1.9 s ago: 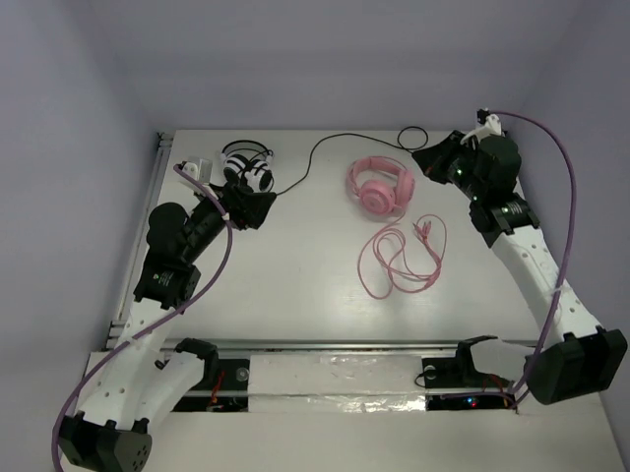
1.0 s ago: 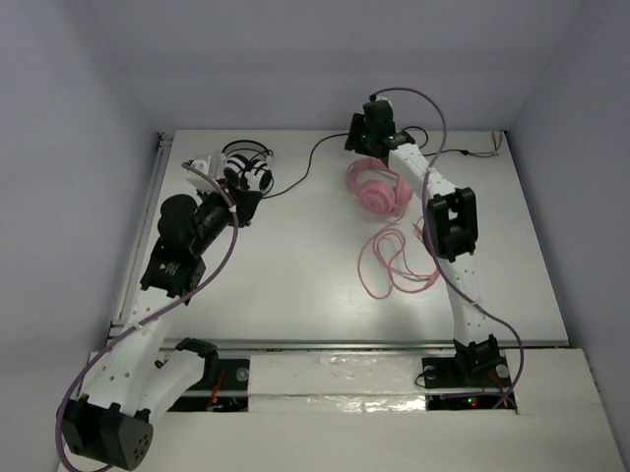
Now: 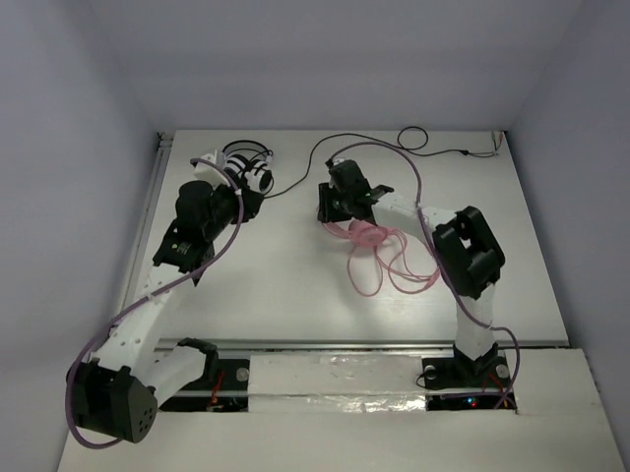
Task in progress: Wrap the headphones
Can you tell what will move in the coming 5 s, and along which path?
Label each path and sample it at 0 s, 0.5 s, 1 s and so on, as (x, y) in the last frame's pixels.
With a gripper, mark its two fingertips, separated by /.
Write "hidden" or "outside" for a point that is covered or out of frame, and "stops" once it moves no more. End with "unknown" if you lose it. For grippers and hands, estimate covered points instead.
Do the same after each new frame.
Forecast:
pink wired headphones: (354, 220) (354, 220) (354, 220) (354, 220) (353, 221) (316, 155) (309, 126) (310, 127) (310, 119) (304, 126) (267, 173)
robot's left gripper: (256, 196)/(262, 195) (283, 201)/(295, 198) (304, 214)/(325, 213) (315, 223)/(329, 224) (317, 213)/(321, 213) (260, 125)/(264, 124) (261, 104)/(265, 104) (266, 108)/(270, 107) (261, 96)/(265, 95) (257, 112)/(260, 111) (222, 197)/(225, 194)
robot's right gripper: (320, 217)/(328, 216) (350, 199)/(350, 199) (373, 209)/(385, 209) (371, 211)/(382, 211) (379, 208)/(379, 208) (360, 204)/(378, 200) (350, 213)/(369, 209) (348, 216)/(365, 214) (340, 225)/(353, 225) (331, 239)/(331, 239) (337, 266)/(337, 266)

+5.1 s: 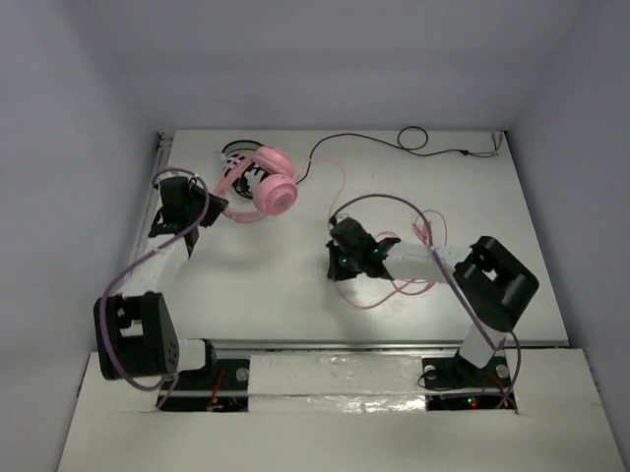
pink wired headphones: (260, 183) (274, 177) (297, 211) (296, 209) (280, 161) (286, 170) (297, 201) (300, 227) (313, 245) (318, 240) (314, 245)
robot's left gripper: (223, 203)/(225, 200) (237, 190)/(240, 187) (257, 212)/(260, 210) (247, 206)/(251, 205) (224, 157)/(228, 155) (239, 179)/(243, 177) (254, 197)/(258, 196) (259, 203)/(263, 203) (278, 217)/(281, 218) (285, 217)/(289, 218) (284, 216)/(287, 218)
robot's right gripper: (328, 277)/(328, 277) (305, 285)/(305, 285) (307, 286)/(307, 286) (321, 288)/(321, 288) (329, 318)/(329, 318) (322, 287)/(322, 287) (322, 280)/(322, 280) (338, 268)/(338, 268) (353, 254)/(353, 254) (370, 236)/(370, 236) (359, 255)/(359, 255)

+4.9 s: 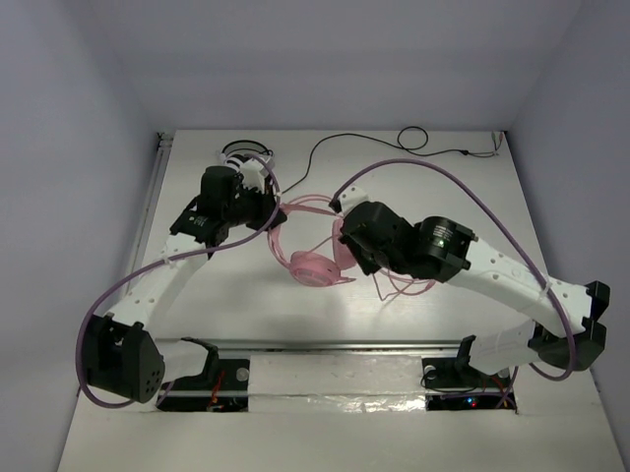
pink wired headphones: (314, 242) (316, 258) (320, 269) (329, 265) (318, 227) (309, 199) (304, 179) (305, 165) (298, 151) (281, 148) (289, 176)
robot's left gripper: (283, 216)/(287, 217) (288, 221)/(291, 222) (301, 229)/(304, 231) (312, 217)/(315, 219) (302, 195)/(304, 196) (285, 170)/(286, 169) (274, 156)/(276, 155) (268, 143)/(270, 142) (263, 143)/(265, 141) (240, 156)/(241, 153) (238, 175)/(241, 172)
robot's right gripper: (359, 251)/(359, 251) (369, 254)/(369, 254) (357, 239)/(357, 239) (354, 239)/(360, 236) (386, 214)/(407, 209) (367, 223)/(387, 219) (349, 239)/(365, 234) (345, 241)/(348, 240) (315, 260)/(315, 260) (290, 289)/(290, 289) (269, 314)/(269, 314)

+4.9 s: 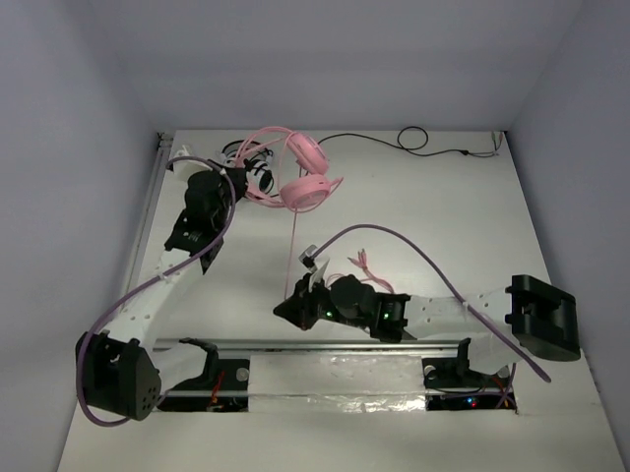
pink wired headphones: (287, 169) (294, 204) (310, 248) (324, 260) (330, 259) (332, 246) (332, 217) (334, 193) (336, 176) (331, 161) (316, 154)
robot's left gripper: (238, 171)/(241, 168) (244, 200)/(248, 198) (268, 221)/(273, 221) (290, 233)/(293, 234) (301, 221)/(304, 222) (312, 204)/(314, 206) (305, 160)/(308, 161) (303, 142)/(307, 143) (303, 132)/(306, 132) (297, 120)/(300, 121) (263, 144)/(266, 142)
robot's right gripper: (272, 313)/(272, 313) (284, 317)/(284, 317) (327, 276)/(327, 276) (355, 242)/(355, 242) (369, 220)/(370, 220) (372, 204)/(377, 203) (343, 217)/(350, 214) (355, 231)/(362, 228) (335, 250)/(346, 247) (330, 255)/(330, 255) (296, 295)/(296, 295)

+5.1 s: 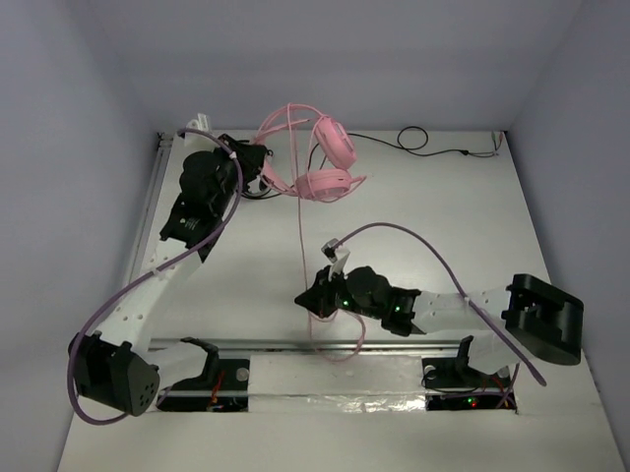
pink wired headphones: (311, 154) (293, 176) (314, 242) (324, 252) (326, 256) (320, 249) (323, 248) (323, 237) (327, 226) (325, 221) (322, 208)
robot's left gripper: (259, 147)/(263, 145) (243, 177)/(247, 174) (270, 222)/(275, 221) (285, 218)/(290, 219) (295, 219)/(299, 221) (301, 198)/(304, 200) (300, 197)/(304, 199) (300, 189)/(303, 190) (303, 173)/(306, 174) (301, 170)/(304, 171) (299, 155)/(301, 156)
robot's right gripper: (295, 299)/(295, 299) (292, 308)/(292, 308) (332, 262)/(332, 262) (364, 231)/(364, 231) (365, 226)/(365, 226) (355, 222)/(359, 221) (362, 214)/(374, 210) (401, 210)/(401, 210) (367, 246)/(383, 244) (362, 247)/(377, 246) (352, 252)/(364, 251)

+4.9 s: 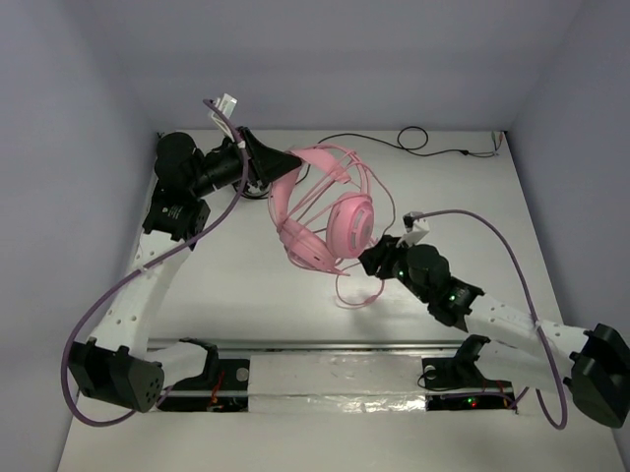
pink wired headphones: (323, 211) (319, 195) (316, 167) (300, 160) (301, 199) (312, 247) (326, 269) (329, 263) (328, 242) (331, 224) (334, 212)
robot's left gripper: (298, 158)/(300, 159) (294, 148)/(295, 147) (286, 141)/(287, 139) (250, 150)/(252, 147) (253, 183)/(257, 181) (267, 227)/(271, 227) (294, 237)/(298, 239) (291, 210)/(294, 213) (308, 194)/(311, 196) (302, 165)/(304, 166) (303, 159)/(305, 160)
robot's right gripper: (357, 251)/(367, 251) (340, 250)/(346, 250) (299, 271)/(299, 271) (278, 305)/(278, 305) (279, 331)/(279, 331) (333, 289)/(333, 289) (366, 250)/(366, 250) (379, 230)/(381, 230) (348, 230)/(356, 229) (345, 250)/(353, 248) (347, 255)/(356, 254)

